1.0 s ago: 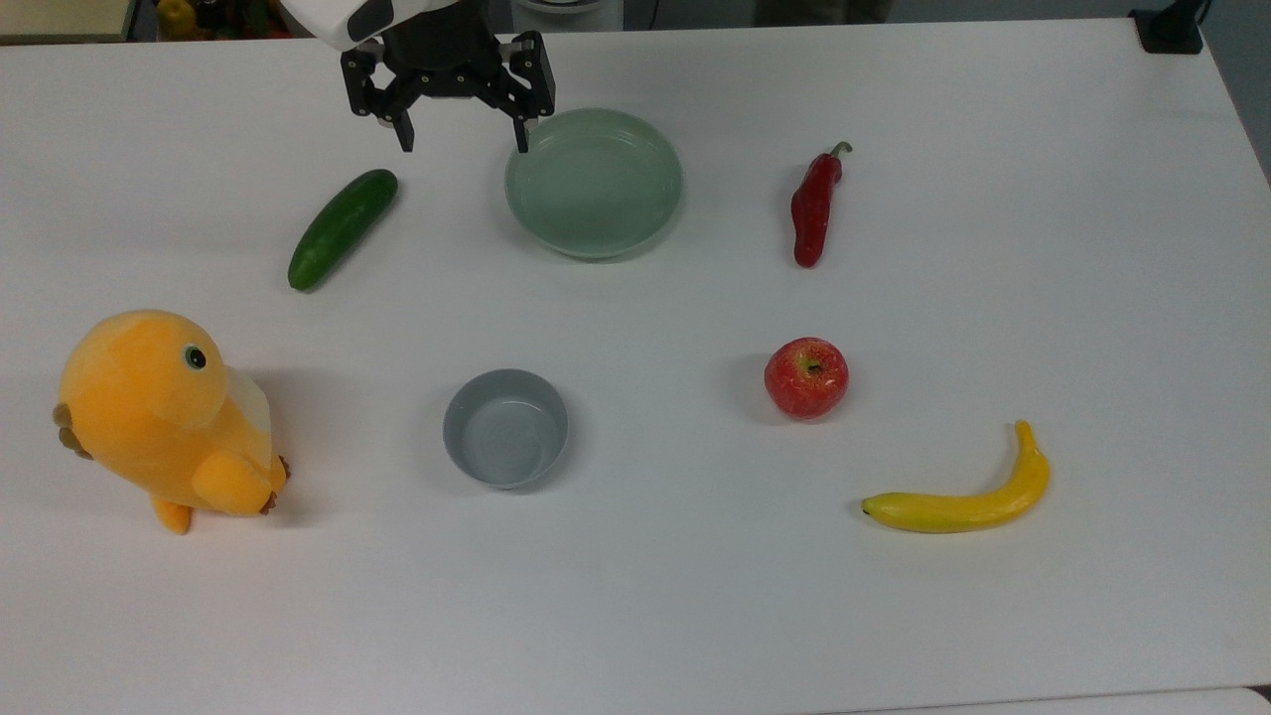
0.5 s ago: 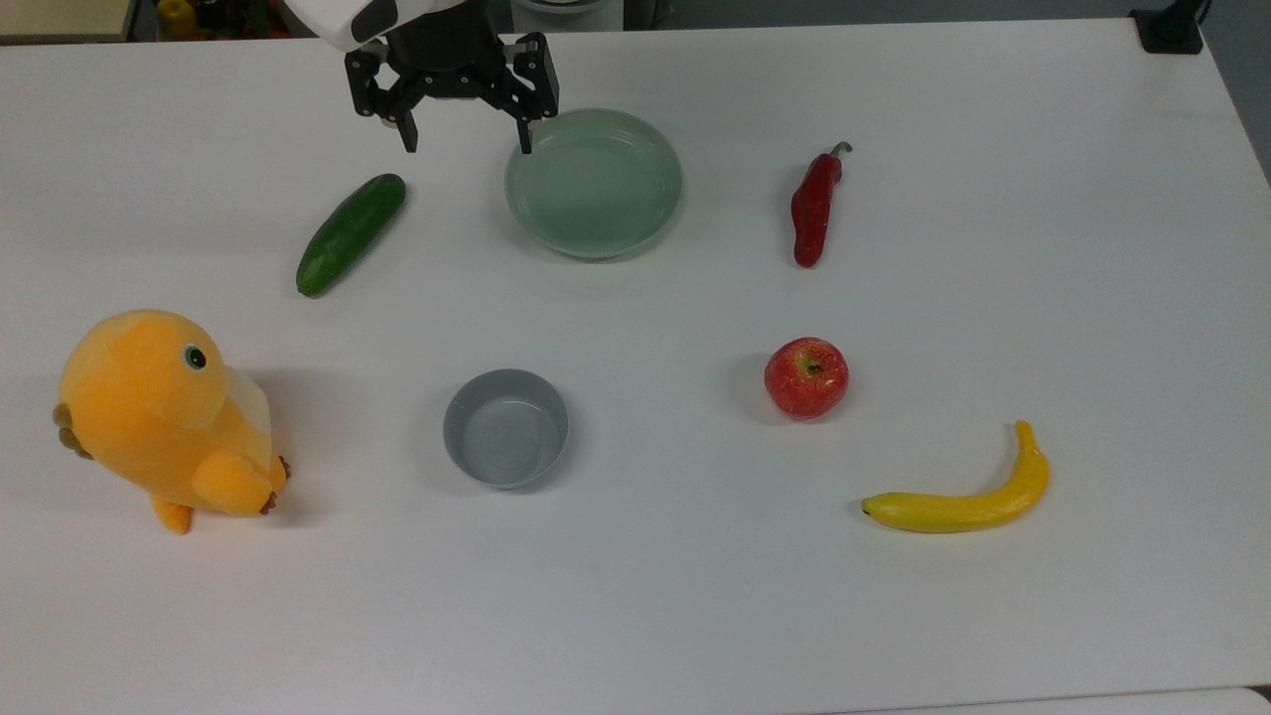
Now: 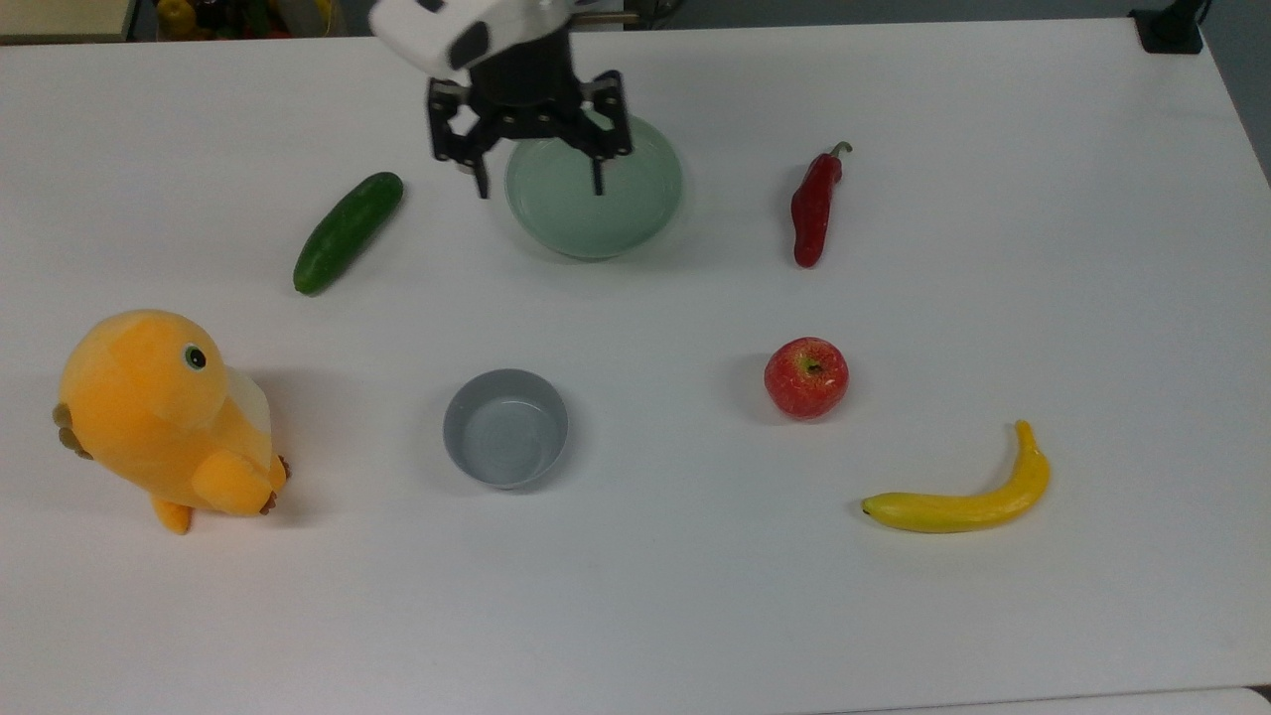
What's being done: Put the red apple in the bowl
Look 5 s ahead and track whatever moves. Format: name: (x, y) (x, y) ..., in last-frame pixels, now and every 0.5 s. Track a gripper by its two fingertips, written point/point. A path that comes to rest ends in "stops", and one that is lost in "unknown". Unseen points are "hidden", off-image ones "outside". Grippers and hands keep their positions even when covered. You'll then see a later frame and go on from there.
red apple: (806, 377) (806, 377) (806, 377) (806, 377) (806, 377) (807, 378) (798, 384) (716, 394) (568, 396) (423, 357) (428, 352)
gripper: (490, 190)/(595, 188) (639, 226)/(741, 211) (744, 308)/(838, 289) (761, 344)/(850, 327) (764, 374)/(851, 357) (773, 384)/(848, 367) (771, 386)/(844, 371) (709, 399)/(788, 389) (537, 394)/(626, 399) (374, 347)/(460, 367) (374, 327)/(458, 345)

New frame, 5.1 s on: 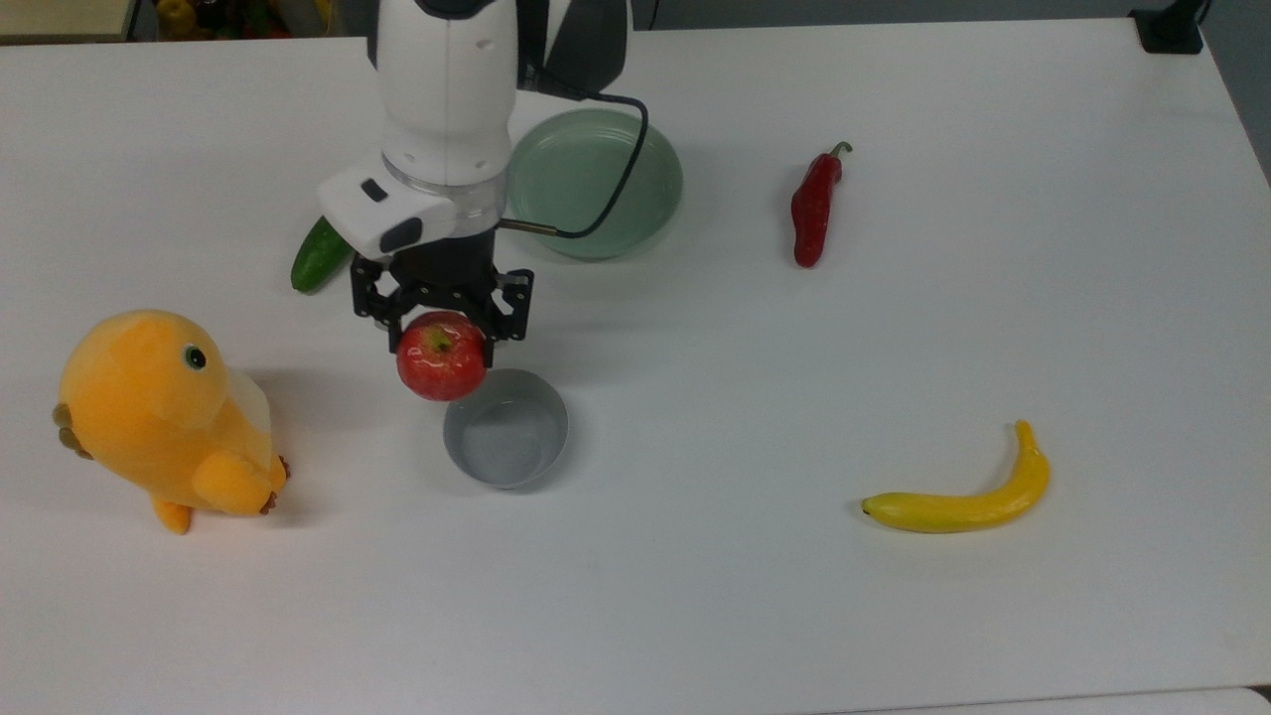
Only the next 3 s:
red apple: (441, 355) (495, 403) (507, 424) (493, 430) stops
gripper: (396, 340)/(479, 354) (457, 399)/(536, 405) (473, 408)/(560, 413) (458, 405)/(554, 411) (437, 267)/(536, 282) (453, 137)/(559, 153) (472, 112)/(577, 128)

